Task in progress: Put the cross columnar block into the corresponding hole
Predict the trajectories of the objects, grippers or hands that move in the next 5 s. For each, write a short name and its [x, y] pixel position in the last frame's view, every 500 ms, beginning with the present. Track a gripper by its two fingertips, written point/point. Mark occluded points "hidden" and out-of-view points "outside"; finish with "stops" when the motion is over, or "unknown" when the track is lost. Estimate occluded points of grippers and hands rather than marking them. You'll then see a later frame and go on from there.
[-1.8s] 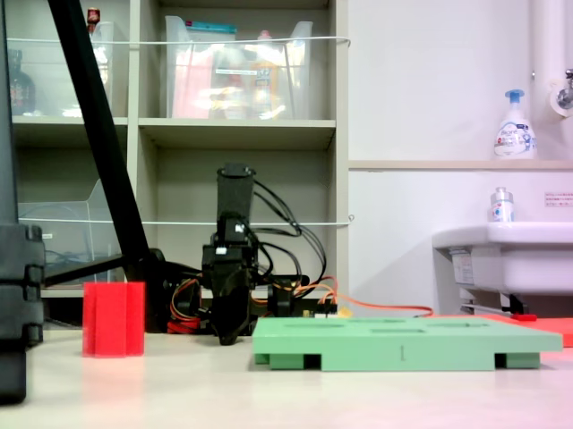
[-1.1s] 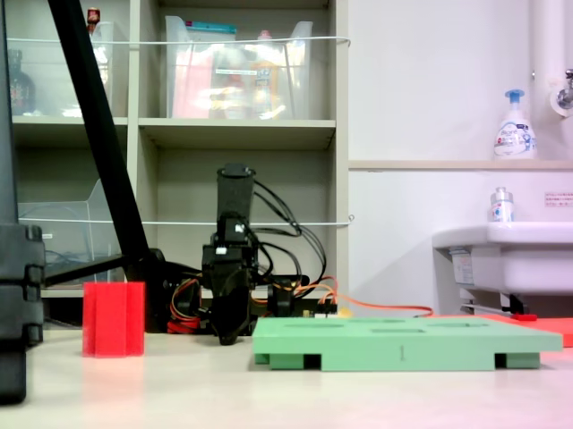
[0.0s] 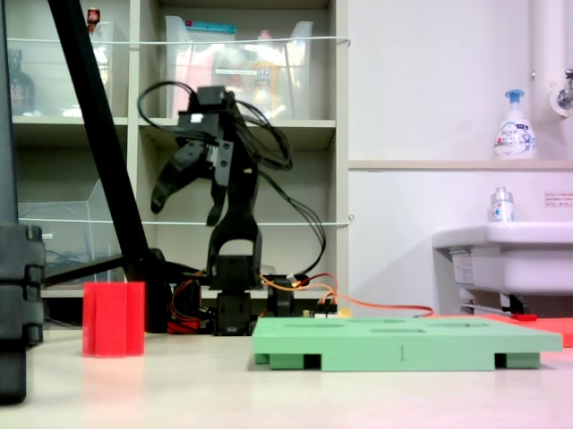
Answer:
red cross-shaped columnar block: [114, 319] [114, 319] [114, 319] [114, 319] [118, 318] [129, 302] [240, 263] [349, 265] [416, 276] [436, 283] [455, 286]
black robot gripper: [155, 212]/[211, 225] [118, 237]/[192, 253] [80, 262]/[173, 281] [43, 288]/[154, 308] [76, 298]/[157, 297] [100, 280]/[175, 288] [211, 245]/[281, 255] [316, 252]/[384, 254] [380, 266]/[449, 262] [400, 274]/[469, 264] [417, 277]/[486, 260]

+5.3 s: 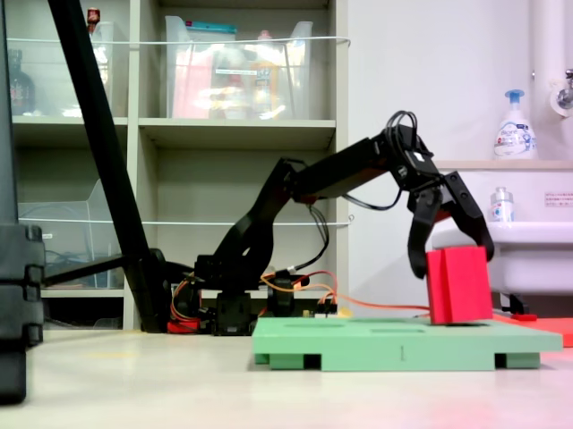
red cross-shaped columnar block: [458, 285] [458, 288] [458, 288] [459, 284] [460, 268] [452, 272] [454, 286] [457, 300] [459, 314] [460, 319] [460, 319]
black robot gripper: [420, 277]/[489, 259] [420, 279]/[490, 263] [420, 279]/[490, 263] [420, 276]/[490, 259] [423, 261]/[489, 243] [414, 264]/[483, 247] [417, 277]/[486, 261] [420, 290]/[489, 275] [423, 303]/[492, 289] [400, 289]/[494, 287] [378, 170]/[427, 172]

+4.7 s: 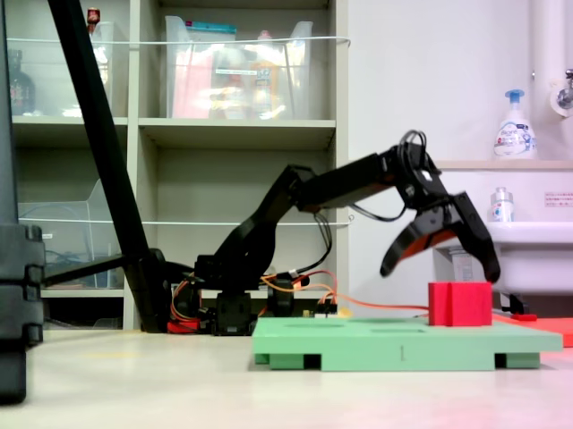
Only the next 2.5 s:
black robot gripper: [384, 275]/[493, 282] [374, 100]/[382, 99] [306, 209]/[314, 208] [249, 300]/[256, 299] [237, 318]/[243, 317] [224, 337]/[231, 336]

